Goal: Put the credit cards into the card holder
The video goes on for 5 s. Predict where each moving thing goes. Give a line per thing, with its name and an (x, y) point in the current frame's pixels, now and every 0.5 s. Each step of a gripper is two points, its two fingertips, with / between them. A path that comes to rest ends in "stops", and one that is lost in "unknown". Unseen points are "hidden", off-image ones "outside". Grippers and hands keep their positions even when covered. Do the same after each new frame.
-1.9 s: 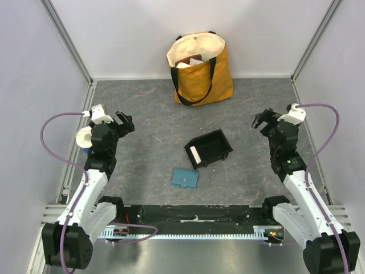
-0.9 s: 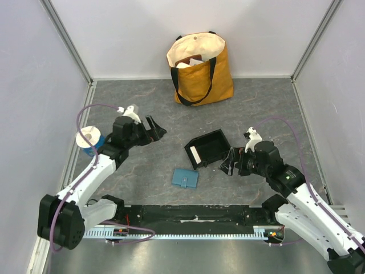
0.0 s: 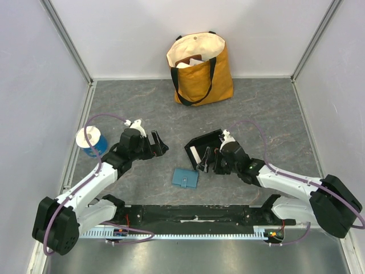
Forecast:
blue card holder wallet: (185, 178) (185, 178) (185, 178) (185, 178) (185, 178) (186, 179) (186, 182) stops
black plastic card tray: (208, 148) (204, 146) (201, 144) stops
stack of gold credit cards: (195, 155) (194, 153) (195, 149) (197, 146) stops
robot's left gripper: (152, 151)/(167, 148) (152, 155)/(167, 151) (151, 158)/(166, 154) (156, 161)/(170, 158) (165, 174)/(175, 173) (171, 180)/(174, 180) (174, 179)/(174, 179) (175, 183)/(175, 183) (168, 181)/(178, 180) (173, 169)/(185, 171) (178, 176)/(186, 178)
robot's right gripper: (198, 167)/(212, 168) (193, 157)/(208, 158) (189, 154)/(203, 155) (196, 152)/(210, 152) (198, 177)/(210, 178) (193, 179)/(193, 179) (189, 182)/(196, 183) (197, 176)/(209, 178) (195, 178)/(206, 179) (194, 197)/(201, 196) (186, 197)/(193, 197)

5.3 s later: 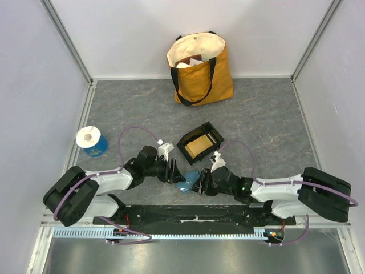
robot's left gripper: (178, 178)/(185, 180) (180, 178)/(188, 180) (186, 181)/(188, 182) (185, 185)/(188, 186) (187, 185)/(187, 185) (188, 185)/(188, 185) (187, 185)/(187, 185) (186, 185)/(186, 185) (184, 187)/(184, 187) (183, 188)/(183, 188) (186, 179)/(186, 179)
robot's right gripper: (190, 188)/(198, 189) (195, 185)/(206, 186) (192, 185)/(200, 186) (191, 184)/(199, 186) (198, 181)/(206, 181) (194, 181)/(200, 178) (192, 185)/(197, 182) (192, 186)/(195, 183) (189, 189)/(192, 186) (188, 191)/(191, 188) (184, 204)/(186, 200)

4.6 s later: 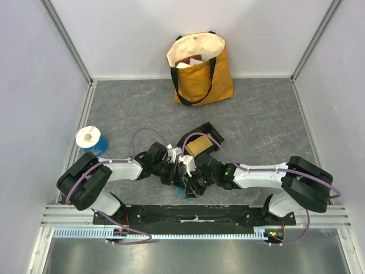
blue card holder wallet: (186, 185) (187, 178) (187, 179) (187, 180) (186, 181) (187, 181) stops
robot's left gripper: (184, 186)/(184, 186) (186, 179)/(186, 179) (185, 181)/(185, 181) (184, 182)/(184, 182) (184, 182)/(184, 182) (182, 184)/(183, 185) (170, 181)/(180, 180) (171, 151)/(180, 147) (181, 150)/(187, 147) (185, 147)/(188, 145) (185, 148)/(188, 146)
robot's right gripper: (185, 197)/(186, 195) (185, 193)/(187, 190) (188, 181)/(193, 178) (180, 178)/(189, 172) (195, 181)/(200, 178) (203, 183)/(206, 181) (207, 182)/(213, 180) (195, 127)/(209, 124) (194, 139)/(208, 134) (196, 143)/(211, 137) (197, 145)/(213, 143)

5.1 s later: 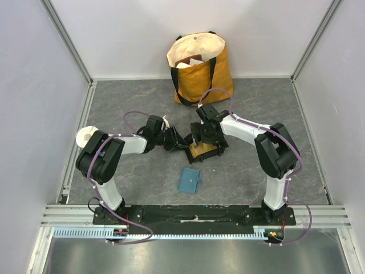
stack of gold credit cards: (202, 147) (200, 148) (199, 148) (200, 149) (200, 150) (200, 150) (198, 150) (197, 150) stops
robot's left gripper: (185, 148)/(189, 145) (185, 149)/(188, 146) (185, 148)/(188, 146) (185, 148)/(188, 146) (186, 150)/(188, 147) (186, 150)/(189, 148) (185, 149)/(188, 147) (185, 149)/(187, 147) (184, 150)/(186, 148) (180, 152)/(184, 148) (181, 149)/(181, 149)
robot's right gripper: (197, 146)/(214, 144) (190, 147)/(206, 146) (186, 146)/(200, 145) (189, 148)/(205, 145) (197, 144)/(214, 142) (194, 150)/(209, 148) (186, 149)/(200, 149) (183, 147)/(195, 147) (188, 150)/(203, 150) (186, 150)/(200, 150) (185, 149)/(198, 150)

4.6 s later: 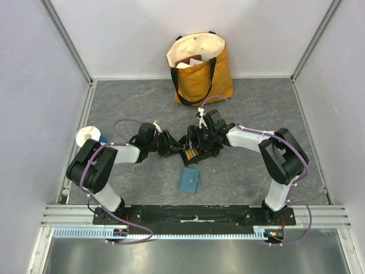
robot's right gripper: (186, 150)/(200, 149) (185, 149)/(198, 150) (183, 152)/(197, 151) (186, 153)/(201, 152) (191, 148)/(204, 147) (193, 148)/(200, 148) (193, 151)/(202, 151) (194, 149)/(199, 149) (196, 149)/(196, 149) (192, 145)/(207, 142) (192, 150)/(206, 147)

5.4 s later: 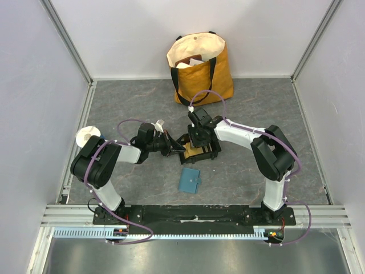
black plastic card tray: (198, 147) (197, 149) (202, 148) (204, 148) (205, 148) (205, 148) (206, 149) stops
robot's left gripper: (186, 149)/(186, 149) (185, 149)/(185, 149) (177, 148)/(181, 145) (185, 152)/(185, 152) stops
robot's right gripper: (192, 148)/(197, 147) (190, 149)/(201, 147) (193, 151)/(209, 148) (189, 149)/(204, 148) (189, 149)/(201, 148) (192, 153)/(200, 151) (187, 155)/(197, 154) (188, 154)/(196, 152) (188, 152)/(196, 151) (192, 148)/(195, 147) (197, 145)/(197, 145)

